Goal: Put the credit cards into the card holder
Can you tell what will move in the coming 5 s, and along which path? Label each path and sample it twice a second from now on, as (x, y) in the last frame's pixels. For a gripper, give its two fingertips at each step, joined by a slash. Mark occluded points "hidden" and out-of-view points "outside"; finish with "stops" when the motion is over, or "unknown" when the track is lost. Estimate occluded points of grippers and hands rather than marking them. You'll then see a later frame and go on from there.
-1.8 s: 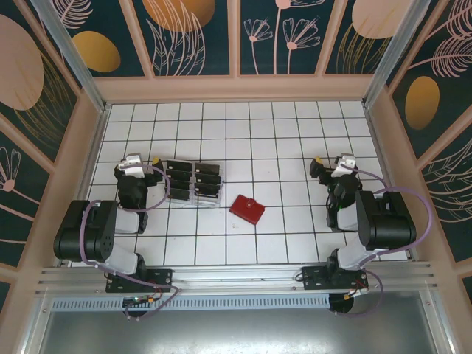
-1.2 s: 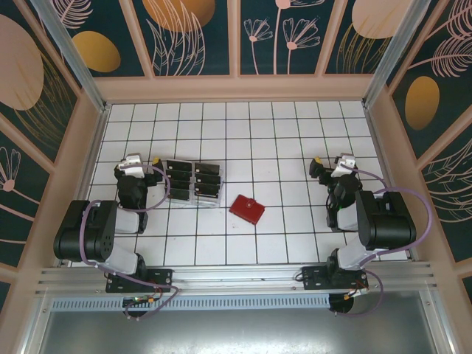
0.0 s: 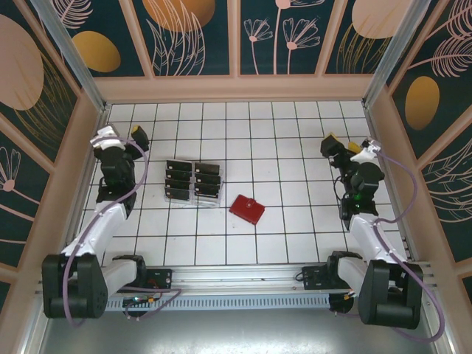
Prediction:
clear acrylic stand with black cards: (194, 184) (194, 184) (194, 184) (194, 184) (194, 184) (194, 184) (197, 179) (219, 172) (246, 164) (263, 160) (263, 160)
robot's left gripper: (108, 140)/(134, 128) (131, 160)/(152, 148) (148, 172)/(168, 161) (152, 174)/(172, 164) (153, 171)/(172, 160) (157, 170)/(176, 159) (165, 165)/(183, 155) (182, 159)/(199, 151) (215, 145)/(233, 139) (236, 139)/(254, 135) (220, 135)/(241, 128)
robot's right gripper: (330, 134)/(349, 142) (270, 177)/(285, 179) (256, 195)/(273, 195) (230, 201)/(247, 196) (219, 207)/(237, 201) (216, 206)/(234, 199) (222, 194)/(241, 190) (236, 182)/(254, 179) (260, 176)/(279, 176) (275, 172)/(294, 174) (272, 179)/(291, 180)

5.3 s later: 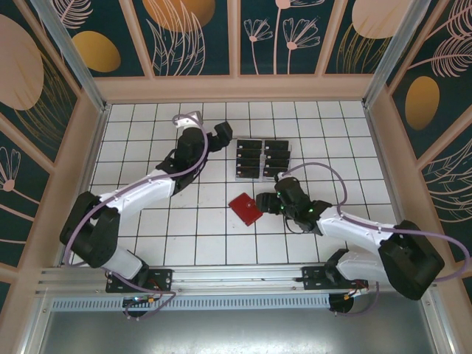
red card holder wallet: (246, 209) (246, 209) (238, 209) (236, 209) (236, 210) (235, 212) (235, 212) (237, 211) (238, 211) (237, 207) (233, 201)
robot's left gripper: (203, 132)/(225, 125) (178, 167)/(201, 157) (179, 169)/(202, 160) (180, 175)/(202, 165) (180, 178)/(202, 167) (181, 179)/(203, 168) (181, 180)/(203, 169) (183, 181)/(205, 171) (188, 182)/(210, 174) (195, 188)/(216, 182) (202, 191)/(221, 183)
robot's right gripper: (260, 198)/(278, 198) (251, 207)/(268, 207) (232, 209)/(249, 208) (237, 202)/(246, 201) (235, 204)/(247, 203) (235, 208)/(248, 205) (235, 209)/(248, 207) (239, 208)/(242, 208) (242, 205)/(242, 205) (244, 202)/(244, 202) (239, 195)/(239, 195)

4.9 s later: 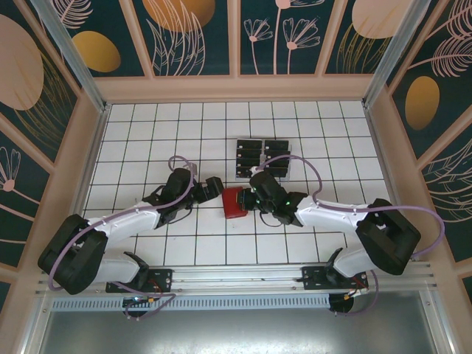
red card holder wallet: (235, 203) (229, 195) (225, 191) (223, 191) (221, 197) (217, 204) (216, 206) (216, 206) (219, 206) stops
robot's left gripper: (201, 192)/(220, 184) (205, 189)/(220, 178) (212, 180)/(218, 174) (216, 177)/(216, 177) (216, 181)/(216, 181) (205, 197)/(215, 190) (186, 197)/(205, 186) (179, 197)/(199, 184) (184, 192)/(204, 181) (193, 191)/(214, 182) (199, 190)/(220, 182)
robot's right gripper: (239, 196)/(239, 196) (234, 187)/(234, 187) (229, 183)/(229, 183) (228, 183)/(228, 183) (247, 189)/(247, 189) (248, 196)/(248, 196) (228, 199)/(241, 199) (221, 199)/(235, 197) (233, 200)/(234, 200) (233, 192)/(234, 192) (231, 189)/(231, 189)

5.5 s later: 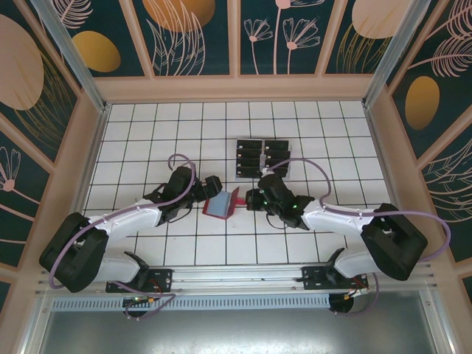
red card holder wallet: (222, 204) (240, 205) (246, 207) (246, 207) (246, 207) (246, 207) (243, 208) (238, 208) (229, 209) (212, 214) (207, 218)
robot's left gripper: (197, 191)/(218, 183) (195, 194)/(216, 186) (199, 194)/(220, 186) (198, 195)/(219, 187) (196, 194)/(217, 186) (196, 194)/(217, 186) (196, 194)/(217, 186) (196, 193)/(217, 186) (192, 187)/(213, 178) (183, 168)/(205, 158) (183, 170)/(205, 160)
robot's right gripper: (248, 195)/(248, 195) (261, 202)/(268, 203) (259, 198)/(268, 200) (249, 196)/(257, 197) (248, 200)/(259, 202) (251, 204)/(262, 206) (244, 201)/(255, 204) (238, 198)/(247, 201) (225, 197)/(234, 199) (208, 201)/(216, 203) (204, 205)/(209, 205)

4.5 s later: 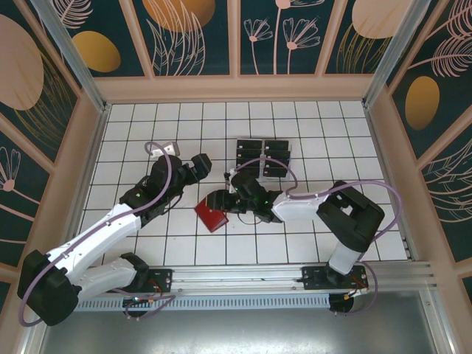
red card holder wallet: (212, 214) (207, 218) (206, 220) (211, 218) (219, 214) (227, 211) (233, 207) (235, 207) (238, 208) (241, 210) (246, 211)
robot's left gripper: (183, 168)/(205, 158) (183, 170)/(205, 160) (186, 173)/(209, 164) (188, 177)/(210, 168) (188, 177)/(211, 168) (191, 181)/(213, 173) (203, 185)/(224, 178) (212, 190)/(234, 184) (217, 193)/(238, 188) (213, 197)/(235, 192) (211, 198)/(232, 193)
robot's right gripper: (207, 201)/(216, 203) (204, 205)/(209, 205) (225, 208)/(225, 208) (222, 199)/(232, 200) (217, 203)/(223, 203) (241, 197)/(241, 197) (245, 191)/(245, 191) (246, 190)/(246, 190) (248, 191)/(249, 191) (255, 191)/(255, 191) (270, 188)/(270, 188)

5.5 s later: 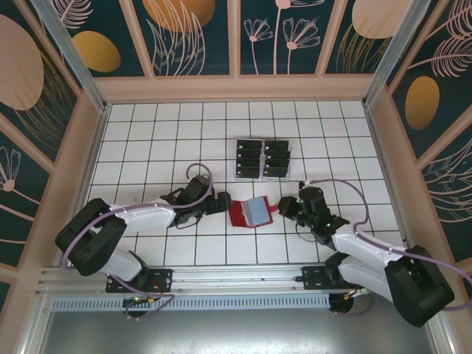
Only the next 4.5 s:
robot's left gripper: (207, 205)/(227, 200) (205, 200)/(228, 200) (199, 192)/(223, 193) (215, 189)/(240, 191) (202, 206)/(227, 209) stops
robot's right gripper: (280, 202)/(280, 202) (279, 206)/(285, 209) (266, 198)/(272, 201) (262, 203)/(269, 205) (260, 204)/(267, 206) (258, 207)/(265, 209) (255, 207)/(263, 210) (249, 204)/(256, 206) (254, 202)/(263, 204) (253, 206)/(263, 209)

